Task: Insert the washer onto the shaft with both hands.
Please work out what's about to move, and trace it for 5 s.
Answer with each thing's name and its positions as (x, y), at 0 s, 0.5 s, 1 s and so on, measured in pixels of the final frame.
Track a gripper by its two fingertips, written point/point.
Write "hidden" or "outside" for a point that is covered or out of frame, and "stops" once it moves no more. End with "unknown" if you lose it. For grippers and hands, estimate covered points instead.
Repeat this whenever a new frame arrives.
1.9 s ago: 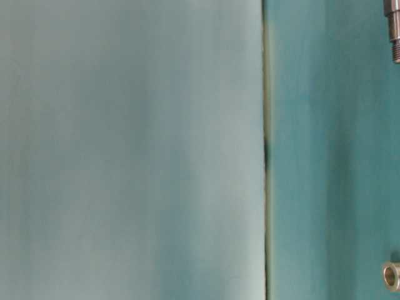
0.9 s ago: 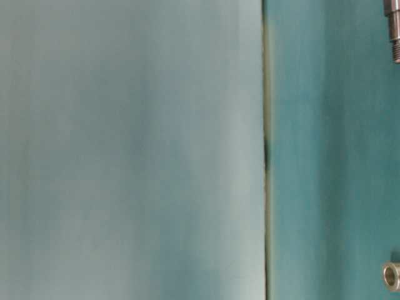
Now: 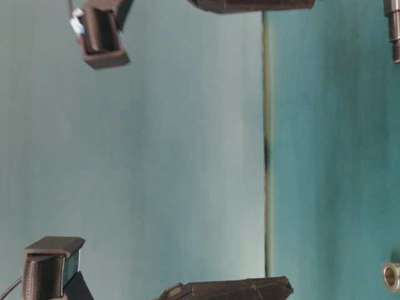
left gripper: (291, 286)/(321, 299) (309, 279)/(340, 299) (337, 279)/(372, 298) (363, 270)/(399, 291) (373, 269)/(399, 290) (378, 268)/(399, 288) (380, 268)/(399, 288) (381, 269)/(399, 288) (388, 272)/(399, 286) (392, 274)/(399, 284) (392, 274)/(399, 284)
right gripper: (314, 2)/(347, 0) (320, 22)/(355, 2) (347, 25)/(384, 5) (372, 20)/(399, 0) (382, 13)/(399, 0) (386, 10)/(399, 0) (386, 10)/(399, 0) (384, 11)/(399, 0) (388, 11)/(399, 0) stops

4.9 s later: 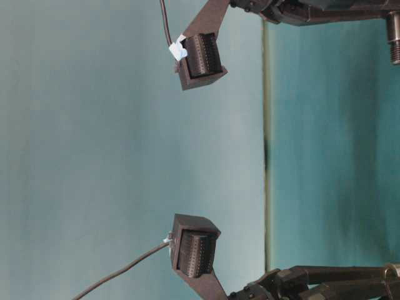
threaded steel shaft: (394, 30) (393, 30) (393, 30) (390, 30) (369, 42) (345, 51) (328, 62) (319, 76) (313, 91) (307, 107) (300, 116)
silver ring washer: (394, 277) (394, 277) (391, 276) (377, 270) (365, 257) (314, 224) (278, 205) (273, 191) (276, 173) (278, 154) (281, 147)
left gripper: (392, 274)/(399, 284) (392, 274)/(399, 284) (388, 273)/(398, 283) (373, 267)/(390, 277) (362, 256)/(378, 265) (312, 224)/(324, 228) (278, 205)/(287, 207) (274, 191)/(282, 192) (276, 173)/(284, 172) (279, 154)/(286, 153) (281, 146)/(289, 144)
right gripper: (391, 10)/(399, 3) (390, 10)/(399, 3) (390, 9)/(399, 2) (386, 9)/(397, 3) (371, 19)/(383, 14) (351, 27)/(362, 24) (336, 38)/(348, 37) (329, 52)/(340, 51) (324, 68)/(335, 67) (319, 84)/(330, 83) (313, 93)/(323, 92)

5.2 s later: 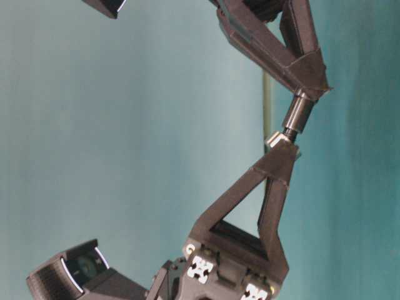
threaded steel shaft: (297, 118) (292, 128) (295, 127) (299, 126) (304, 126) (306, 126) (308, 127) (310, 126) (313, 125) stops
silver ring washer: (283, 146) (294, 127) (300, 120) (307, 114) (311, 113) (312, 113) (312, 114) (314, 113) (317, 112) stops
left gripper: (283, 146)/(290, 144) (294, 127)/(301, 124) (301, 120)/(308, 116) (307, 114)/(315, 109) (311, 114)/(323, 107) (300, 133)/(314, 121) (284, 194)/(294, 191) (266, 263)/(275, 264) (247, 299)/(251, 299) stops
right gripper: (309, 95)/(320, 94) (306, 105)/(317, 105) (310, 103)/(321, 103) (313, 101)/(325, 102) (317, 99)/(329, 100) (318, 99)/(329, 100) (318, 99)/(330, 100) (320, 99)/(331, 99) stops

